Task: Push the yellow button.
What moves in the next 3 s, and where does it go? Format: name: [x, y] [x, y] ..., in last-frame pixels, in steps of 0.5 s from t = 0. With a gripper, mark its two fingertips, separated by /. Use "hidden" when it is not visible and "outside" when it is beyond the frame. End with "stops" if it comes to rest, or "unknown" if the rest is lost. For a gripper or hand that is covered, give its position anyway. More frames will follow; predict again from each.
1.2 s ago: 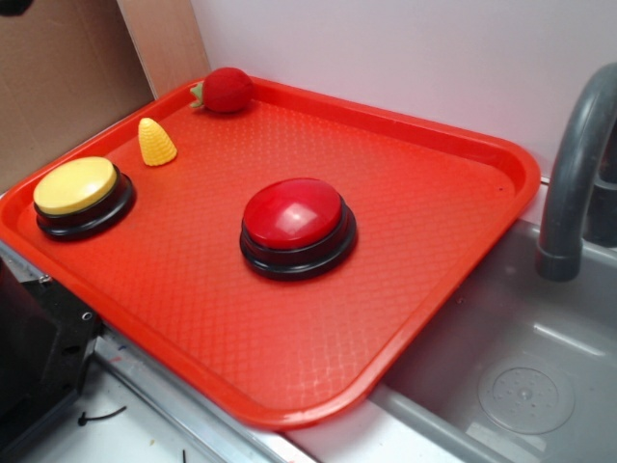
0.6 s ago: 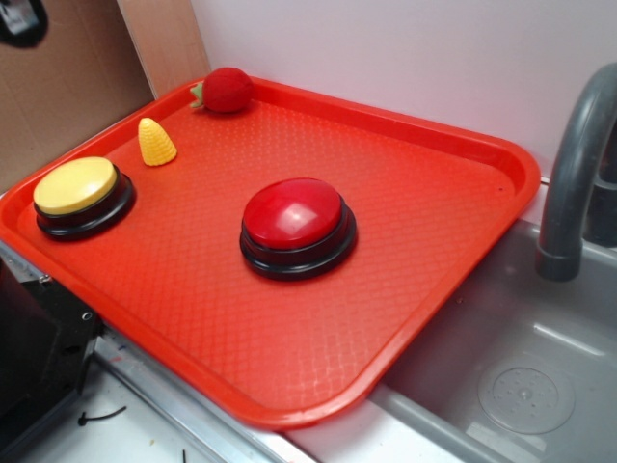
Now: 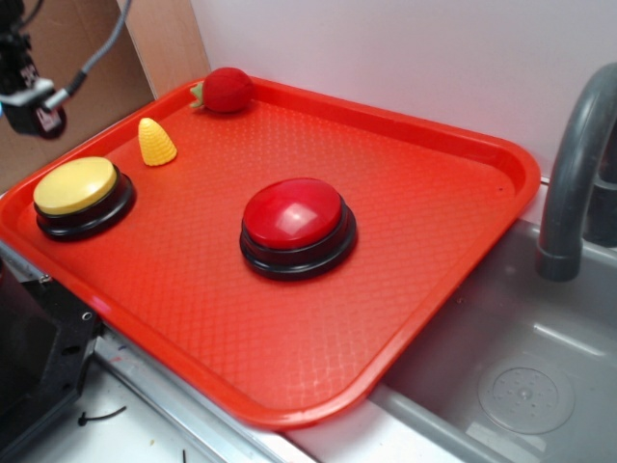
robot's right gripper: [1, 116]/[53, 130] [59, 166]/[100, 187] [77, 168]/[118, 190] [55, 164]/[99, 185] [34, 126]/[81, 148] [51, 100]/[96, 124] [59, 96]/[103, 120]

